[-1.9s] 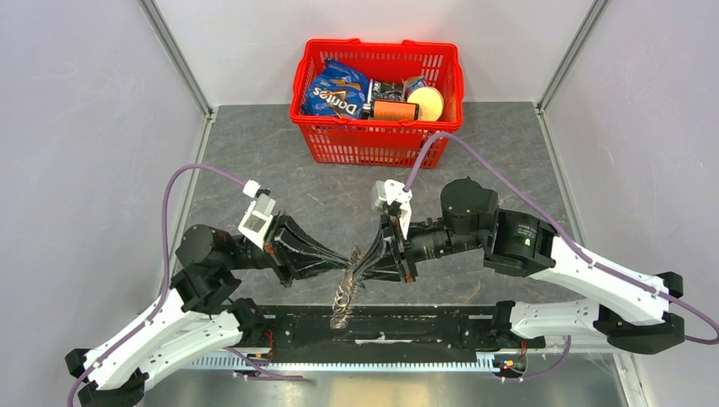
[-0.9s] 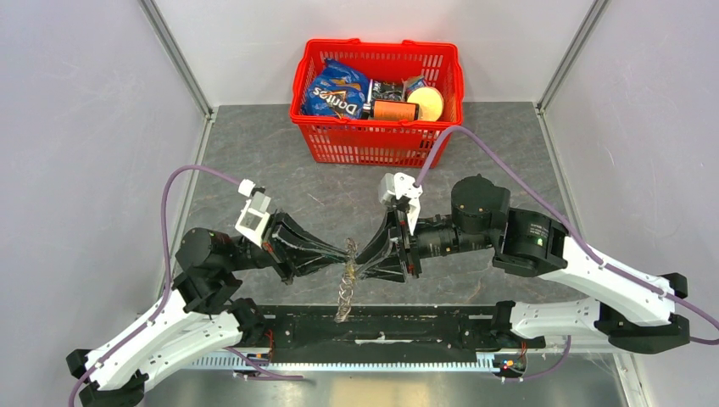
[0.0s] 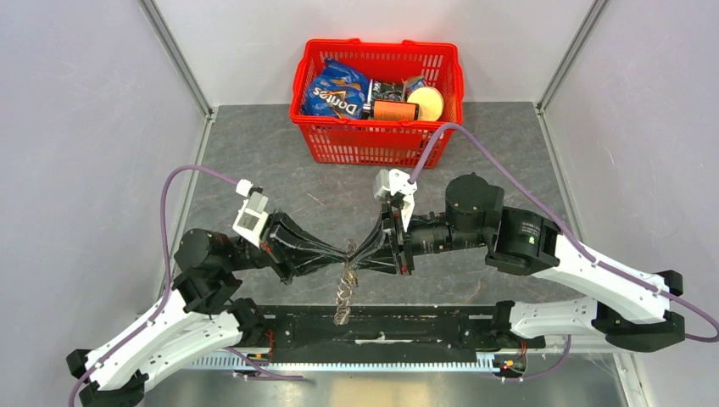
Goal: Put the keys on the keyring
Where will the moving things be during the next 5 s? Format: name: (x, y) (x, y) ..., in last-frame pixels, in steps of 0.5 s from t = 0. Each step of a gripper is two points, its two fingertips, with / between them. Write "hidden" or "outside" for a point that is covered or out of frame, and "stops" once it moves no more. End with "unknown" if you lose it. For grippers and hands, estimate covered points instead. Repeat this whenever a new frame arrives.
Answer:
large metal keyring with small rings and keys: (347, 283) (351, 289) (359, 299) (361, 304) (359, 305) (359, 305) (360, 306) (360, 304) (360, 302) (359, 300) (357, 296)
robot's left gripper: (348, 253)/(348, 253) (350, 258)/(350, 258) (356, 269)/(355, 273) (359, 274)/(357, 281) (360, 276)/(358, 282) (359, 278)/(357, 284) (359, 281)/(359, 281) (360, 282)/(360, 282) (359, 276)/(359, 276) (359, 273)/(359, 273) (359, 267)/(359, 267)
robot's right gripper: (349, 263)/(349, 261) (351, 265)/(351, 265) (362, 278)/(362, 278) (367, 287)/(367, 287) (361, 287)/(361, 287) (359, 286)/(359, 286) (361, 287)/(361, 287) (362, 287)/(362, 287) (361, 281)/(361, 281) (361, 279)/(361, 265) (364, 279)/(364, 266)

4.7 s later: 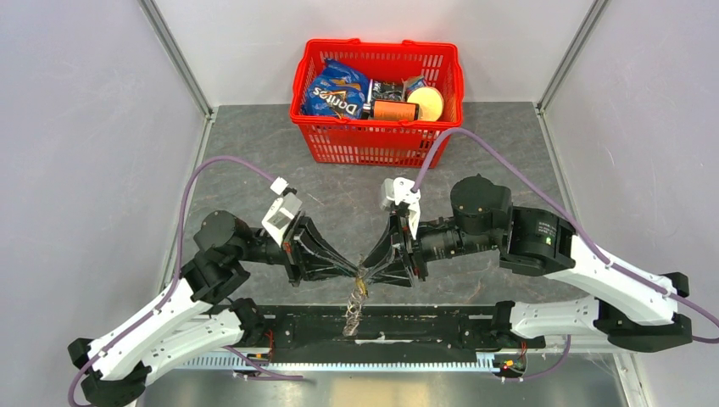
large metal keyring with small rings and keys: (357, 298) (356, 295) (356, 293) (354, 291) (352, 288) (351, 284) (351, 284) (352, 284) (356, 285) (366, 302) (363, 304)
robot's left gripper: (358, 270)/(358, 270) (358, 266)/(358, 266) (358, 264)/(358, 264) (356, 260)/(356, 260) (356, 257)/(356, 257) (356, 254)/(356, 254) (355, 254)/(355, 254) (353, 253)/(353, 253) (354, 257)/(354, 257) (352, 260)/(346, 281) (359, 266)/(354, 287)
robot's right gripper: (363, 278)/(363, 265) (363, 278)/(363, 267) (365, 273)/(365, 272) (363, 271)/(363, 271) (360, 272)/(360, 272) (364, 274)/(364, 264) (358, 270)/(358, 258) (353, 263)/(353, 263) (356, 267)/(356, 267) (367, 281)/(367, 281) (364, 287)/(364, 287)

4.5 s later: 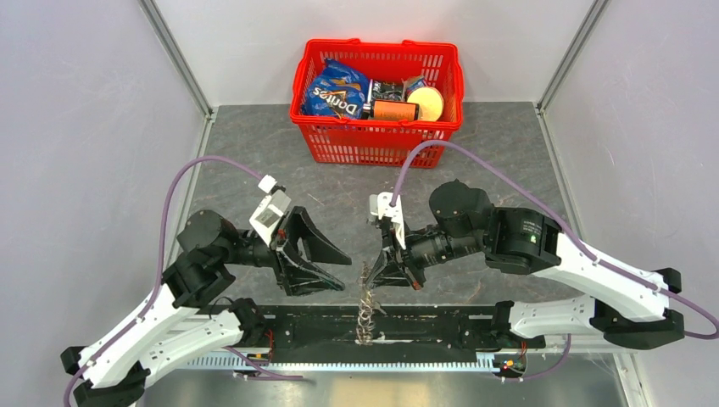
large metal keyring with small rings and keys: (366, 304) (363, 304) (360, 304) (356, 305) (357, 305) (357, 306) (356, 308) (354, 310) (348, 300) (349, 293) (350, 293)
robot's left gripper: (353, 261)/(346, 283) (359, 266)/(354, 287) (357, 274)/(352, 291) (355, 279)/(352, 292) (356, 281)/(353, 289) (357, 284)/(357, 284) (355, 284)/(355, 284) (352, 284)/(352, 284) (349, 274)/(349, 274) (350, 267)/(350, 267) (348, 264)/(348, 264)
robot's right gripper: (367, 282)/(367, 282) (363, 287)/(363, 287) (360, 287)/(360, 287) (356, 285)/(356, 285) (356, 285)/(356, 285) (358, 288)/(358, 288) (358, 288)/(358, 288) (370, 290)/(368, 276) (359, 282)/(358, 270) (357, 278)/(357, 267) (356, 272)/(356, 270)

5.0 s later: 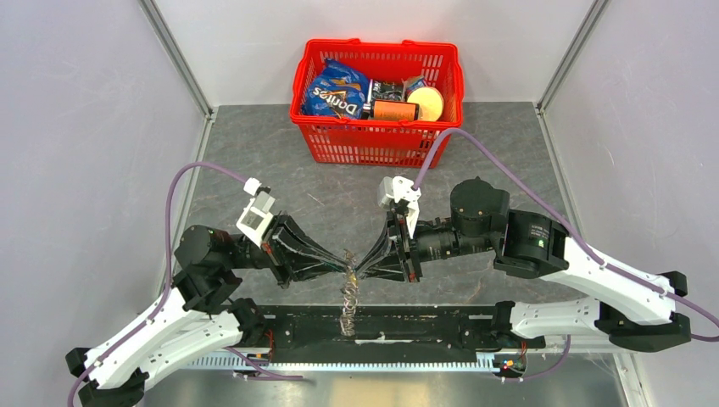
large metal keyring with small rings and keys: (349, 293) (344, 291) (340, 289) (339, 288) (341, 287) (337, 289) (333, 290) (348, 299) (357, 307) (358, 309) (362, 310)
robot's left gripper: (348, 264)/(348, 264) (348, 261)/(348, 261) (347, 258)/(347, 258) (346, 257)/(346, 257) (346, 257)/(346, 257) (347, 256)/(347, 256) (348, 254)/(348, 254) (353, 266)/(349, 277) (358, 272)/(352, 290) (356, 281)/(351, 294) (353, 286)/(349, 296)
robot's right gripper: (356, 272)/(356, 271) (354, 273)/(354, 273) (352, 275)/(352, 272) (355, 275)/(355, 263) (351, 273)/(351, 261) (347, 269)/(347, 263) (347, 265)/(347, 265) (359, 277)/(359, 277) (356, 289)/(356, 289) stops

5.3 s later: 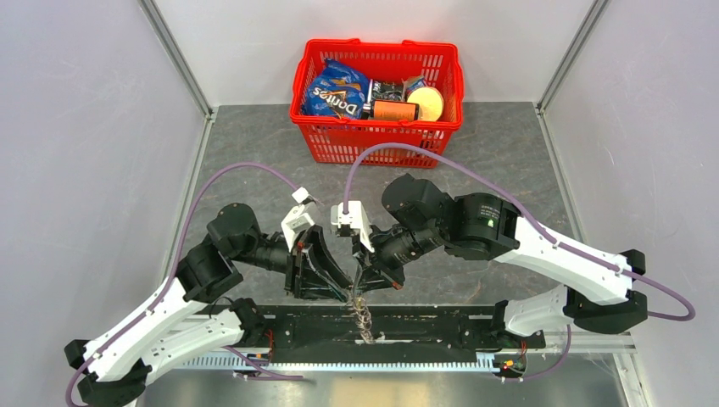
large metal keyring with small rings and keys: (359, 308) (355, 310) (352, 311) (350, 310) (347, 308) (345, 303) (345, 297) (345, 293) stops
robot's left gripper: (353, 286)/(349, 296) (354, 286)/(352, 293) (354, 290)/(354, 290) (353, 289)/(353, 289) (350, 285)/(350, 285) (348, 277)/(348, 277) (347, 269)/(347, 269) (346, 263)/(346, 263) stops
robot's right gripper: (355, 290)/(355, 290) (353, 293)/(353, 293) (355, 294)/(355, 294) (355, 294)/(355, 294) (361, 292)/(360, 277) (357, 284)/(356, 270) (354, 279)/(354, 274) (352, 274)/(352, 274) (351, 274)/(351, 274) (353, 270)/(353, 270) (353, 268)/(353, 268)

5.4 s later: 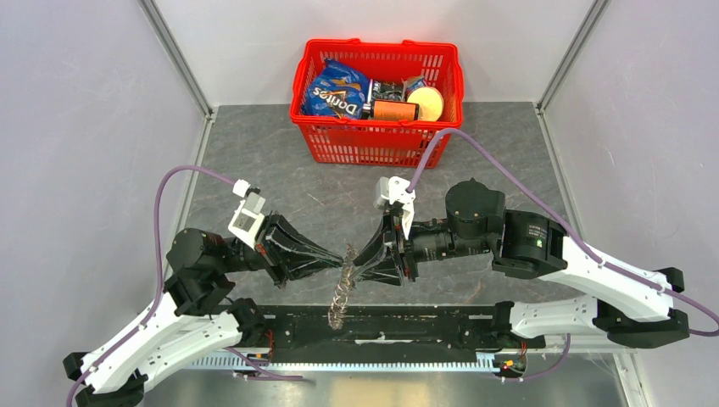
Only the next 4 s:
large metal keyring with small rings and keys: (343, 287) (344, 288) (345, 290) (348, 294) (355, 307) (352, 310) (349, 311) (345, 313) (341, 315)
robot's left gripper: (344, 258)/(344, 258) (344, 258)/(344, 258) (344, 259)/(344, 259) (345, 262)/(345, 262) (344, 271)/(338, 293) (347, 278)/(343, 297) (347, 284)/(343, 296) (345, 287)/(342, 297) (345, 291)/(343, 296)
robot's right gripper: (353, 275)/(354, 263) (347, 273)/(347, 261) (344, 266)/(344, 266) (346, 272)/(346, 272) (354, 291)/(354, 291) (352, 292)/(352, 292) (349, 292)/(349, 292) stops

